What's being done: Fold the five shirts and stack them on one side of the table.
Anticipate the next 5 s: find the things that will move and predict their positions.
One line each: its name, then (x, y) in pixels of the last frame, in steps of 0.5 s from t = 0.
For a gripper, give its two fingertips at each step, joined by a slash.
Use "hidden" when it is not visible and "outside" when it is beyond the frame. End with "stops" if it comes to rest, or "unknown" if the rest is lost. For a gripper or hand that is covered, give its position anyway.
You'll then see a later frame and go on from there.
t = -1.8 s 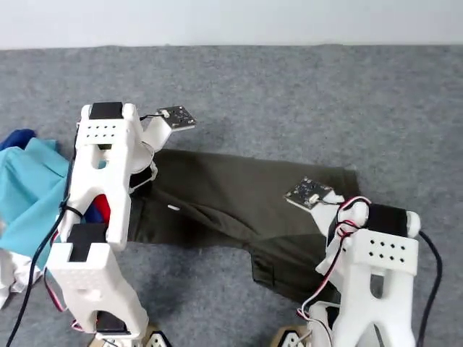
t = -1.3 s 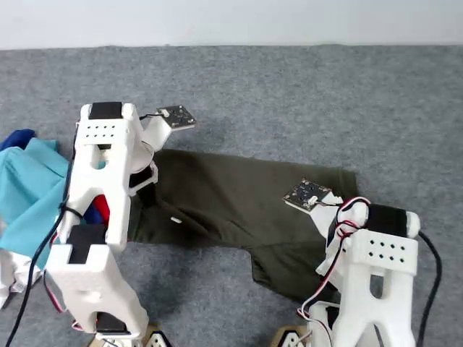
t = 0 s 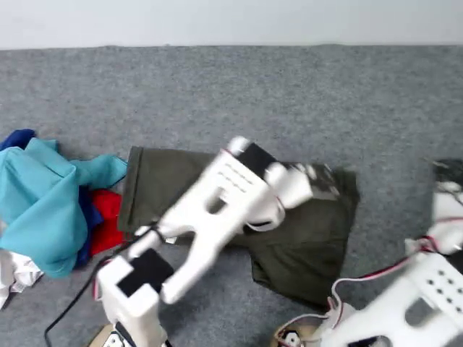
dark olive shirt: (249, 213) (249, 213) (249, 213) (248, 211) (244, 204) (238, 198) (235, 197) stops
left gripper: (246, 228)/(255, 217) (260, 249)/(270, 238) (273, 270)/(284, 259) (288, 276)/(294, 271) (298, 248)/(302, 244) (280, 204)/(285, 200) (269, 196)/(275, 193) (278, 203)/(288, 194) (275, 210)/(286, 201) (249, 211)/(264, 206) (171, 160)/(195, 159)

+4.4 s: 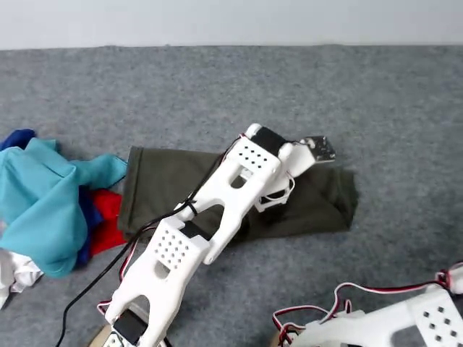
dark olive shirt: (234, 196) (234, 196) (234, 196) (234, 196) (235, 195) (250, 195) (277, 196) (290, 197) stops
left gripper: (265, 221)/(278, 215) (187, 171)/(208, 168) (130, 174)/(159, 175) (128, 194)/(158, 195) (144, 191)/(155, 191) (183, 178)/(188, 178) (250, 183)/(255, 182) (278, 187)/(285, 184) (269, 180)/(278, 176) (260, 174)/(271, 169) (275, 193)/(285, 186)

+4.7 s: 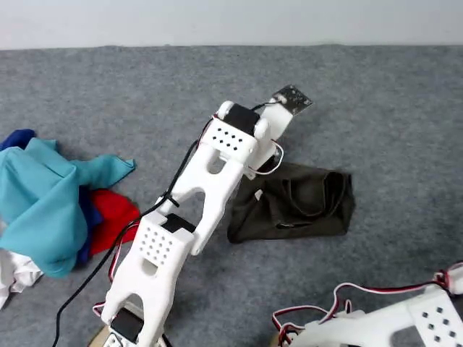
left gripper: (257, 172)/(268, 166) (286, 208)/(296, 199) (266, 190)/(275, 184) (273, 207)/(281, 201) (289, 235)/(296, 228) (271, 209)/(280, 202) (291, 233)/(300, 225) (178, 156)/(190, 154) (73, 164)/(86, 162) (50, 167)/(63, 166) (48, 170)/(61, 168)
right gripper: outside outside outside outside outside outside outside (369, 256)/(388, 256) (336, 209)/(356, 207) (330, 200)/(347, 198) (332, 201)/(343, 200)

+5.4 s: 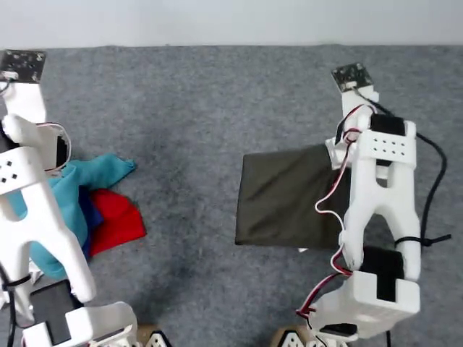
dark olive shirt: (299, 199) (300, 201) (300, 202) (300, 203) (300, 203) (300, 204) (300, 204) (308, 202) (325, 199) (335, 195) (335, 191)
right gripper: (341, 168)/(347, 166) (337, 166)/(347, 164) (336, 181)/(350, 180) (337, 189)/(350, 187) (336, 173)/(350, 170) (332, 178)/(349, 176) (325, 194)/(353, 192) (331, 202)/(361, 198) (352, 190)/(367, 186) (358, 183)/(369, 183) (347, 181)/(366, 188)

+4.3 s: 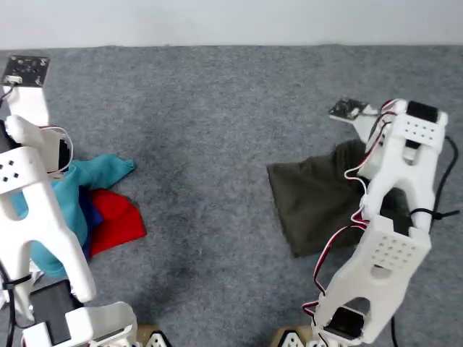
dark olive shirt: (335, 197) (335, 193) (336, 189) (336, 186) (336, 184) (341, 182) (383, 185) (457, 194) stops
left gripper: (51, 174)/(64, 173) (51, 174)/(64, 173) (51, 174)/(64, 173) (50, 175)/(63, 173) (50, 176)/(63, 174) (50, 176)/(63, 174) (50, 176)/(63, 174) (50, 176)/(63, 174) (50, 176)/(63, 174) (44, 184)/(64, 186) (41, 196)/(70, 199)
right gripper: (364, 184)/(370, 180) (352, 182)/(368, 186) (341, 180)/(365, 191) (333, 181)/(361, 196) (338, 186)/(356, 196) (352, 188)/(360, 193) (395, 197)/(401, 202) (462, 216)/(462, 222) (460, 210)/(462, 220) (437, 201)/(449, 210) (402, 214)/(418, 222)

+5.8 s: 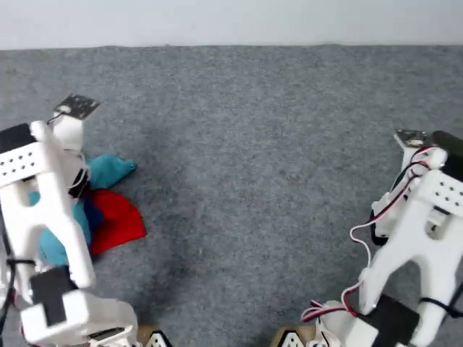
turquoise shirt: (61, 200) (117, 193) (143, 188) (140, 187) (140, 187) (141, 187) (155, 183) (200, 173) (224, 169) (226, 169) (228, 170)
left gripper: (67, 202)/(72, 203) (116, 173)/(122, 175) (171, 165)/(185, 173) (106, 172)/(124, 178) (21, 188)/(38, 187) (1, 201)/(12, 199) (0, 205)/(9, 202) (30, 195)/(44, 195) (90, 194)/(109, 199) (158, 202)/(178, 213) (212, 209)/(233, 223)
right gripper: (377, 241)/(391, 248) (374, 246)/(388, 252) (370, 247)/(385, 252) (311, 239)/(328, 236) (228, 231)/(246, 218) (191, 232)/(203, 221) (215, 205)/(223, 200) (279, 170)/(286, 168) (326, 168)/(336, 165) (354, 179)/(368, 176) (376, 188)/(394, 185)

